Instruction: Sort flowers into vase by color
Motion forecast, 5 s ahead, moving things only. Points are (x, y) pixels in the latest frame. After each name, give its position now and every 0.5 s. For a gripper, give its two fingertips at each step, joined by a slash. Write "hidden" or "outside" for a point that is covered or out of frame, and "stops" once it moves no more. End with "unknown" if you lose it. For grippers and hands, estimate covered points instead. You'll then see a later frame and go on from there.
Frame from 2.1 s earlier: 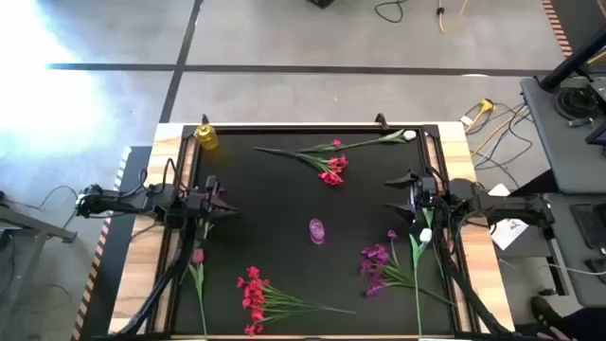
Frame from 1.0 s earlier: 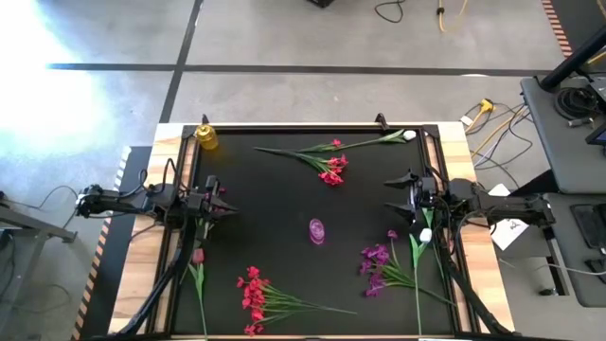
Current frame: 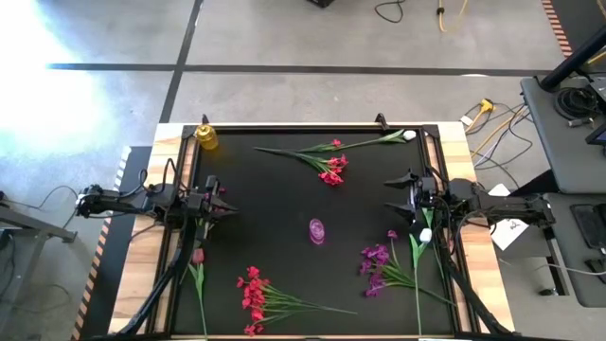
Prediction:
purple flower bunch: (207, 220) (207, 220) (207, 220) (207, 220) (207, 220) (208, 219) (209, 216) (213, 140) (187, 93) (194, 85) (189, 96)
left gripper: (221, 189)/(239, 210) (214, 177)/(231, 194) (206, 165)/(224, 177) (210, 181)/(237, 194) (204, 205)/(230, 215) (204, 215)/(226, 221) (208, 214)/(215, 218) (211, 161)/(216, 163) (194, 112)/(199, 113) (197, 99)/(202, 100) (194, 113)/(199, 114)

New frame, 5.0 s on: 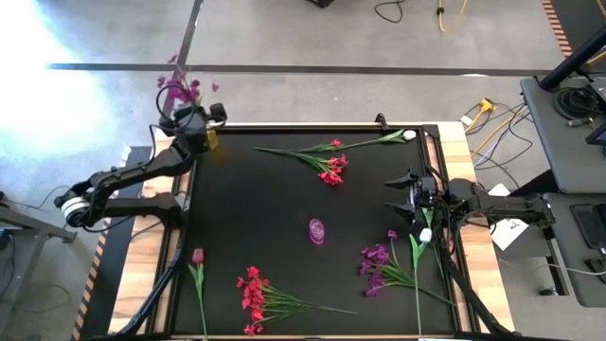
purple flower bunch: (394, 271) (394, 271) (394, 271) (394, 271) (394, 271) (394, 271) (394, 271) (385, 264) (351, 209) (332, 182) (323, 181)
left gripper: (194, 113)/(199, 114) (193, 112)/(210, 119) (196, 112)/(224, 126) (230, 137)/(248, 157) (274, 184)/(279, 199) (278, 198)/(281, 213) (282, 212)/(284, 227) (278, 219)/(279, 235) (279, 208)/(282, 224) (302, 193)/(305, 210) (314, 188)/(315, 202)
right gripper: (383, 184)/(383, 204) (383, 184)/(383, 204) (384, 183)/(384, 203) (384, 181)/(386, 200) (382, 184)/(383, 200) (390, 224)/(387, 239) (397, 263)/(390, 278) (388, 268)/(385, 272) (353, 213)/(351, 218) (333, 186)/(332, 190) (326, 182)/(326, 191)

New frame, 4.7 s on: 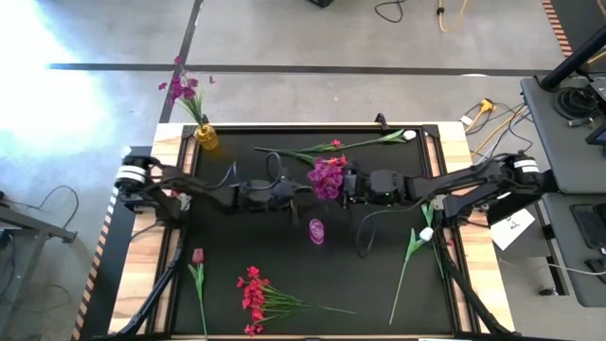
purple flower bunch: (328, 181) (319, 181) (311, 181) (238, 136) (204, 110) (207, 104) (200, 104) (191, 105) stops
left gripper: (315, 188)/(317, 206) (313, 189)/(314, 200) (310, 190)/(310, 195) (238, 151)/(241, 153) (204, 126)/(209, 128) (208, 118)/(212, 121) (201, 115)/(214, 121) (196, 119)/(219, 130) (197, 148)/(221, 161) (194, 207)/(217, 216) (191, 265)/(214, 270)
right gripper: (328, 185)/(328, 189) (325, 181)/(324, 192) (322, 177)/(321, 195) (328, 174)/(324, 195) (329, 175)/(325, 197) (327, 178)/(323, 199) (327, 181)/(324, 203) stops

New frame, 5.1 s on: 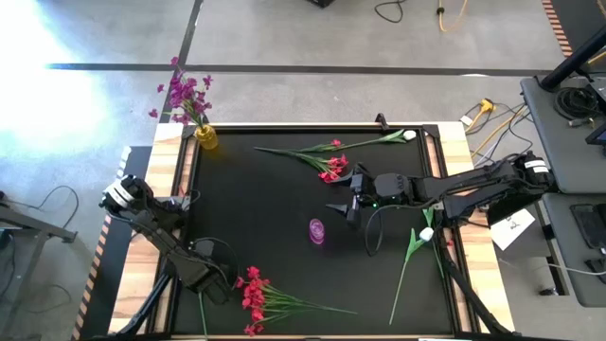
dark pink tulip: (199, 283) (200, 228) (200, 172) (204, 134) (210, 108) (212, 88) (201, 98) (203, 99) stops
left gripper: (190, 277)/(213, 281) (194, 224)/(210, 228) (198, 172)/(206, 174) (203, 135)/(208, 136) (208, 108)/(213, 110) (209, 87)/(214, 89) (200, 97)/(204, 98) (199, 98)/(208, 100) (189, 99)/(215, 109) (223, 127)/(237, 139) (241, 145)/(250, 157)
right gripper: (328, 183)/(325, 206) (328, 183)/(325, 205) (328, 183)/(325, 205) (328, 184)/(325, 206) (330, 186)/(325, 208) (330, 188)/(326, 209) (330, 186)/(327, 207) (330, 183)/(326, 205) (347, 169)/(343, 190) (390, 176)/(375, 188) (420, 189)/(400, 197)

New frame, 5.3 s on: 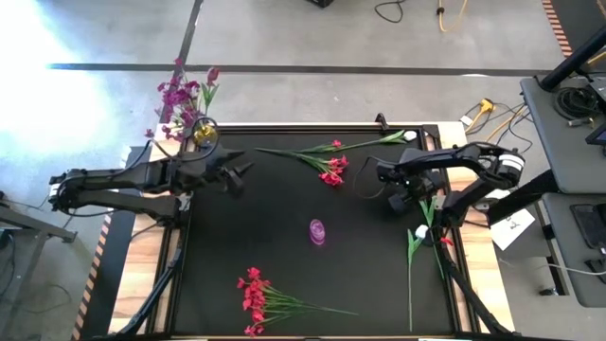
dark pink tulip: (430, 223) (406, 208) (382, 193) (348, 177) (329, 185) (326, 191) (324, 188) (299, 178) (233, 139) (201, 114) (202, 112)
white tulip: (412, 266) (413, 265) (413, 265) (403, 253) (398, 248) stops
left gripper: (245, 152)/(255, 163) (250, 156)/(257, 168) (254, 161)/(259, 174) (272, 166)/(276, 179) (307, 171)/(308, 188) (325, 176)/(325, 189) (324, 179)/(324, 185) (301, 170)/(301, 174) (233, 135)/(236, 138) (199, 112)/(204, 114) (198, 111)/(205, 115)
right gripper: (432, 197)/(412, 207) (405, 189)/(392, 196) (379, 180)/(372, 185) (345, 168)/(343, 172) (327, 173)/(327, 177) (325, 181)/(325, 185) (324, 178)/(324, 187) (330, 174)/(328, 191) stops

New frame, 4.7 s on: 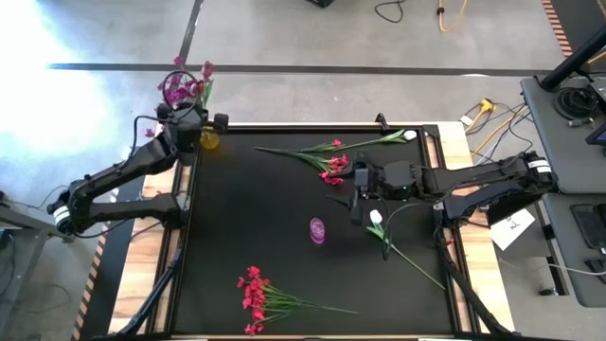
dark pink tulip: (199, 110) (204, 114) (208, 117) stops
white tulip: (398, 248) (398, 248) (398, 248) (398, 248) (398, 248) (398, 248) (398, 248) (364, 212) (340, 190) (332, 191) (329, 193)
left gripper: (197, 109)/(202, 111) (199, 113)/(206, 117) (201, 117)/(211, 123) (194, 116)/(214, 137) (242, 159)/(246, 179) (258, 194)/(253, 213) (260, 193)/(255, 212) (271, 199)/(267, 216) (277, 204)/(274, 219) (275, 204)/(271, 219) (270, 203)/(267, 219)
right gripper: (330, 175)/(326, 195) (332, 174)/(327, 193) (333, 172)/(328, 191) (347, 177)/(341, 193) (383, 221)/(373, 237) (389, 233)/(377, 248) (383, 237)/(380, 241) (358, 208)/(356, 212) (339, 190)/(338, 194) (332, 190)/(331, 194) (329, 192)/(328, 196)

